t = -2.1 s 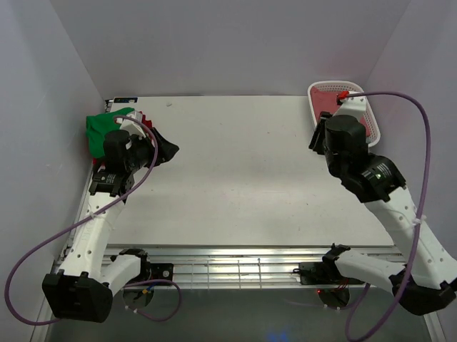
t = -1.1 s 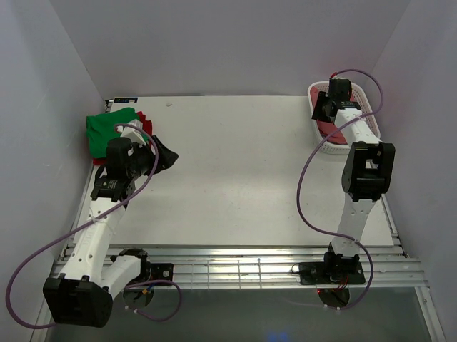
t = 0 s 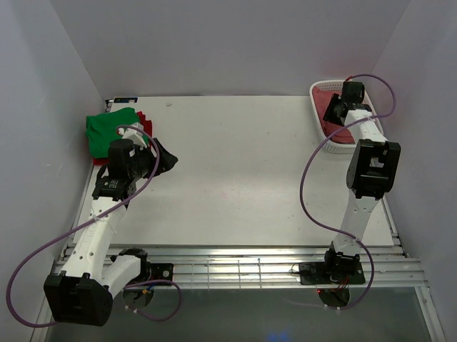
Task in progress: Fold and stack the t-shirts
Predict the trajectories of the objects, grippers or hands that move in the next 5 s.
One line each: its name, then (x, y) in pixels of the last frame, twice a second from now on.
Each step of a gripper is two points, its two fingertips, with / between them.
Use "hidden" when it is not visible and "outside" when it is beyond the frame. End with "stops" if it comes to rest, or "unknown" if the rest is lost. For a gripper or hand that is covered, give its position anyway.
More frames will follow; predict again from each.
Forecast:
salmon-red t-shirt: (340, 116) (340, 116) (323, 111) (260, 138) (243, 184) (243, 184) (243, 184) (243, 184) (219, 176) (217, 186) (230, 198)
white perforated basket: (346, 116) (346, 116) (339, 121) stops
robot's left gripper: (161, 164)/(177, 158) (161, 165)/(177, 159) (162, 169)/(177, 163) (163, 174)/(178, 168) (167, 180)/(182, 174) (165, 187)/(180, 181) (164, 190)/(179, 183) (163, 190)/(178, 183) (160, 191)/(176, 183) (159, 186)/(175, 178) (168, 173)/(182, 165)
robot's right gripper: (326, 117)/(335, 120) (323, 122)/(323, 122) (325, 80)/(326, 80) (281, 114)/(287, 114) (264, 194)/(275, 192) (207, 182)/(217, 176) (199, 186)/(209, 180) (206, 185)/(206, 185) (196, 151)/(196, 151) (284, 143)/(284, 143) (296, 181)/(308, 180)

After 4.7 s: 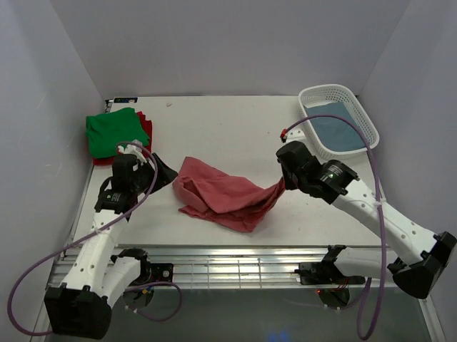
salmon-red t-shirt: (226, 196) (233, 199) (236, 200) (235, 200) (239, 197) (245, 191) (251, 185) (246, 197) (233, 212) (227, 211) (224, 211)
robot's left gripper: (162, 181)/(177, 173) (186, 184)/(196, 180) (194, 228)/(211, 226) (190, 225)/(207, 222) (201, 187)/(201, 187) (181, 123)/(181, 123) (218, 174)/(218, 174) (205, 203)/(205, 203) (184, 172)/(187, 171) (172, 161)/(186, 158) (189, 184)/(204, 184)
robot's right gripper: (290, 176)/(291, 175) (287, 180)/(299, 179) (263, 209)/(274, 207) (259, 220)/(263, 219) (256, 191)/(256, 191) (280, 134)/(281, 134) (279, 148)/(280, 148) (285, 172)/(285, 172) (291, 160)/(299, 160) (270, 153)/(281, 152) (257, 181)/(267, 179)

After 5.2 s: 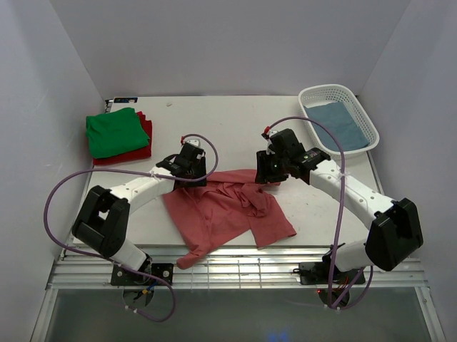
salmon-red t-shirt: (224, 211) (223, 211) (223, 211) (223, 210) (224, 208) (225, 193) (226, 178) (231, 150) (249, 127) (226, 157) (247, 186)
robot's left gripper: (188, 182)/(204, 182) (190, 184)/(204, 184) (194, 182)/(194, 182) (178, 152)/(178, 152) (159, 161)/(159, 161) (128, 158)/(128, 158) (119, 159)/(119, 159) (143, 57)/(143, 57) (141, 59)/(141, 59) (142, 83)/(142, 83) (179, 111)/(179, 111)
robot's right gripper: (256, 181)/(265, 179) (240, 193)/(248, 189) (240, 200)/(248, 197) (245, 204)/(250, 202) (254, 177)/(255, 177) (308, 138)/(309, 137) (326, 129)/(327, 129) (331, 66)/(332, 66) (344, 50)/(345, 50) (331, 81)/(331, 81) (311, 74)/(311, 73)

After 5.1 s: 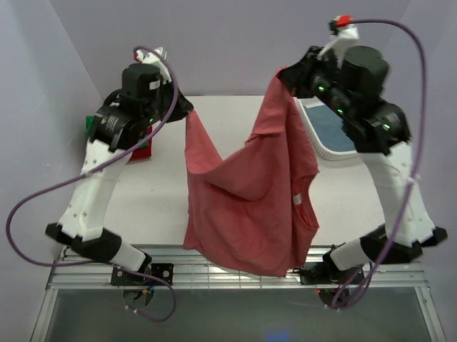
salmon-red t-shirt: (251, 192) (258, 73) (248, 105) (246, 147) (244, 152) (244, 162) (246, 167) stops
robot's left gripper: (189, 104)/(189, 104) (163, 29)/(163, 29) (175, 111)/(175, 111) (175, 181)/(175, 181) (168, 187)/(168, 187) (161, 203)/(170, 201) (164, 183)/(167, 182) (181, 191)/(189, 189) (181, 192)/(189, 189) (181, 195)/(189, 193) (180, 196)/(188, 194)
robot's right gripper: (283, 71)/(284, 71) outside (308, 90)/(308, 90) (307, 146)/(308, 146) (305, 167)/(305, 167) (305, 214)/(306, 214) (296, 220)/(303, 221) (269, 229)/(276, 228) (273, 227)/(279, 226) (277, 226)/(282, 225) (269, 235)/(270, 235)

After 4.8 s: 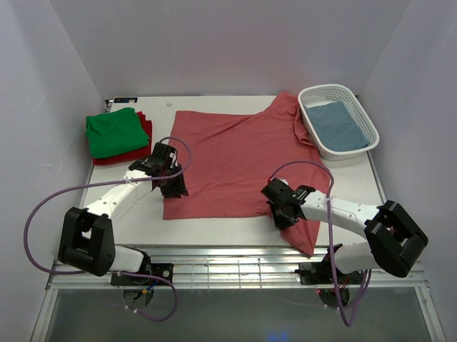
salmon-red t-shirt: (246, 167) (242, 173) (241, 173) (241, 173) (240, 176) (238, 179) (238, 182) stops
robot's left gripper: (180, 196)/(188, 194) (180, 199)/(188, 197) (183, 193)/(184, 193) (179, 194)/(179, 194) (175, 203)/(175, 203) (172, 212)/(172, 212) (174, 191)/(174, 191) (184, 185)/(184, 185) (182, 191)/(182, 191) (176, 201)/(176, 201) (175, 204)/(175, 204)
robot's right gripper: (278, 227)/(280, 227) (254, 237)/(260, 235) (271, 221)/(273, 221) (282, 198)/(283, 198) (278, 200)/(279, 200) (276, 208)/(276, 208) (274, 197)/(275, 197) (285, 166)/(286, 166) (297, 151)/(298, 152) (299, 154)/(300, 154) (317, 154)/(318, 154)

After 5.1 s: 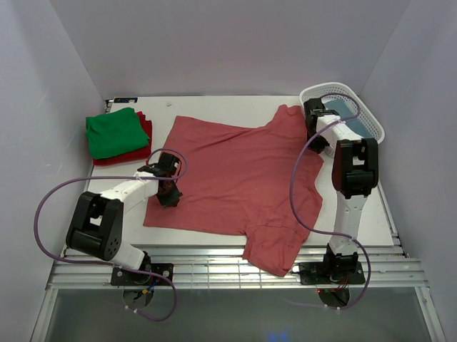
robot's left gripper: (175, 205)/(175, 205) (173, 209)/(173, 209) (173, 212)/(173, 212) (172, 214)/(172, 214) (173, 217)/(173, 217) (178, 209)/(178, 209) (176, 125)/(191, 121) (164, 128)/(176, 126) (161, 123)/(172, 121) (163, 125)/(174, 123) (165, 121)/(176, 118)
robot's right gripper: (319, 151)/(320, 151) (311, 138)/(313, 138) (291, 157)/(291, 158) (291, 157)/(291, 157) (289, 151)/(289, 151) (289, 151)/(290, 151) (283, 111)/(296, 111) (282, 127)/(294, 127) (291, 129)/(304, 130) (292, 125)/(307, 126) (296, 118)/(311, 120)

